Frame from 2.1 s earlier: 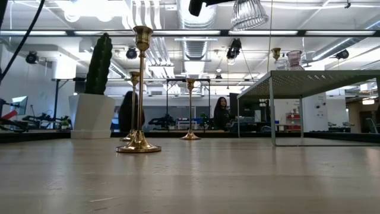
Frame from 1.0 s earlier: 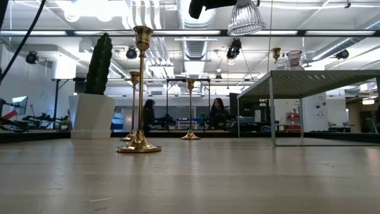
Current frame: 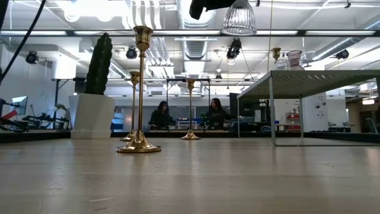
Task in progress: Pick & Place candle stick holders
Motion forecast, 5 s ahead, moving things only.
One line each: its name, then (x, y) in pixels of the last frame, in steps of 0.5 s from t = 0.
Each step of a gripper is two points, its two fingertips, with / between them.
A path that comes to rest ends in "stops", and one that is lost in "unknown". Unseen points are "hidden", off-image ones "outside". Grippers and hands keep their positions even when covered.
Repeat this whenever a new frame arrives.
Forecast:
clear ribbed glass candle holder: (240, 12) (251, 12) (278, 4) (302, 20) (325, 43) (321, 47) (316, 51) (312, 54) (311, 56) (310, 57) (308, 58)
robot's right gripper: outside outside outside (328, 9)/(328, 9) (326, 29)/(326, 29) (322, 33)/(322, 33) (315, 36)/(316, 36) (311, 43)/(311, 43) (311, 46)/(311, 46) (311, 47)/(311, 47) (307, 49)/(308, 49)

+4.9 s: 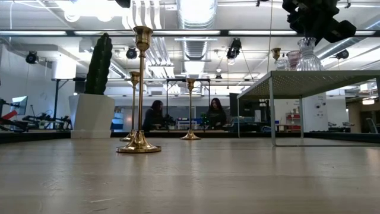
robot's right gripper: (309, 49)/(309, 49) (309, 50)/(309, 50) (308, 51)/(308, 51) (306, 52)/(306, 52) (306, 52)/(306, 52) (306, 53)/(306, 53) (305, 53)/(306, 54) (301, 53)/(310, 57) (301, 49)/(313, 55) (295, 21)/(305, 30) outside

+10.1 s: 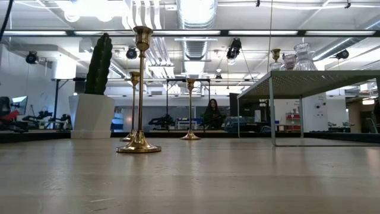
brass candlestick: hidden hidden hidden hidden hidden (303, 0) (309, 7) (324, 0) hidden hidden hidden

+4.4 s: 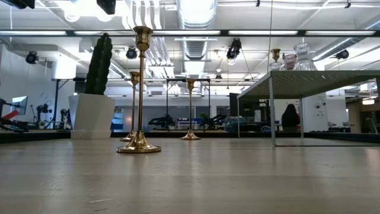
brass candlestick: hidden hidden (379, 11) (368, 9) (350, 6) (331, 2) (327, 6) (329, 13) (327, 22) (319, 32) (312, 40)
robot's left gripper: outside outside (133, 16)/(124, 5) (100, 97)/(85, 97) (78, 129)/(58, 134) stops
robot's right gripper: outside outside outside outside outside outside (309, 3)/(309, 3) (316, 4)/(316, 4) (328, 0)/(328, 1) (303, 33)/(303, 34) (303, 37)/(303, 37)

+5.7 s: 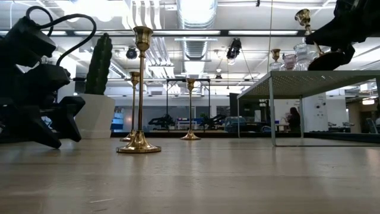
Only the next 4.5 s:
brass candlestick: (316, 43) (297, 36) (291, 37) (288, 40) (285, 42) stops
robot's right gripper: (306, 41)/(306, 42) (290, 34)/(290, 34) (283, 38)/(283, 38) (280, 43)/(280, 43) (277, 46)/(277, 46) (277, 47)/(277, 48) (276, 42)/(277, 48) (281, 30)/(281, 45) (298, 13)/(296, 30) outside/(320, 8)

